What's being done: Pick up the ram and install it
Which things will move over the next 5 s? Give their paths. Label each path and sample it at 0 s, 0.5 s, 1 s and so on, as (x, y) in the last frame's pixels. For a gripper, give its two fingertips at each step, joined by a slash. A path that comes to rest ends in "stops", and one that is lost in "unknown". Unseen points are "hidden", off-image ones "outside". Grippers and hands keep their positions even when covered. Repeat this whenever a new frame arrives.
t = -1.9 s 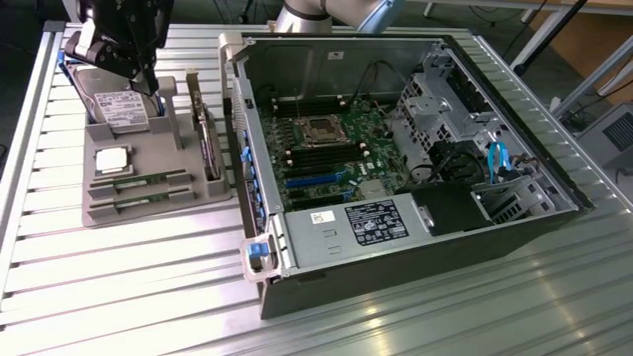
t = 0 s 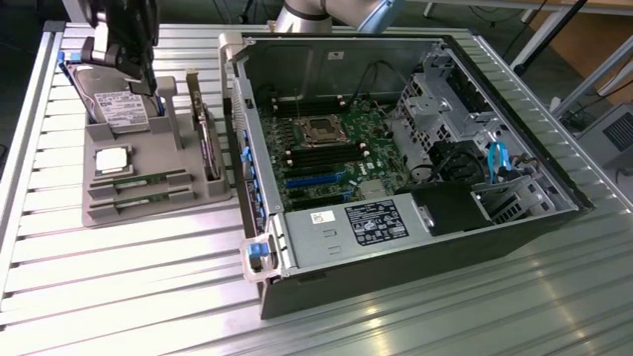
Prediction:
robot gripper: (139, 92)/(146, 86) (140, 92)/(145, 86) (141, 93)/(144, 87) (141, 97)/(143, 89) (141, 103)/(143, 96) (142, 108)/(144, 100) (144, 113)/(145, 105) (145, 117)/(146, 109) (146, 121)/(147, 113) (147, 123)/(148, 115) (148, 128)/(149, 120)

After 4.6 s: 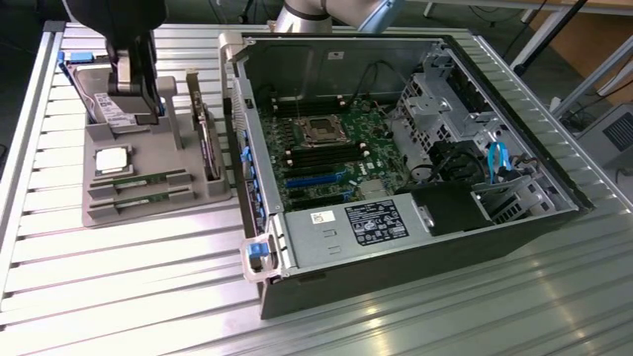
robot gripper: (147, 124)/(148, 116) (149, 129)/(150, 121) (150, 134)/(151, 126) (151, 139)/(152, 131) (153, 145)/(154, 136) (154, 153)/(155, 144) (156, 161)/(156, 151) (158, 168)/(158, 158) (160, 176)/(160, 165) (161, 183)/(161, 172) (163, 191)/(162, 180)

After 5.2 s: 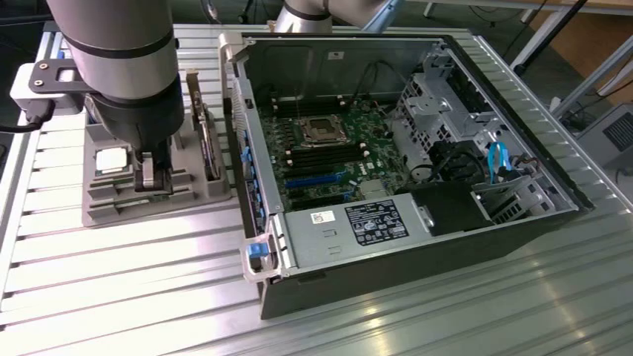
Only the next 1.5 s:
robot gripper: (163, 194)/(162, 183) (160, 197)/(159, 186) (155, 197)/(154, 186) (148, 196)/(147, 185)

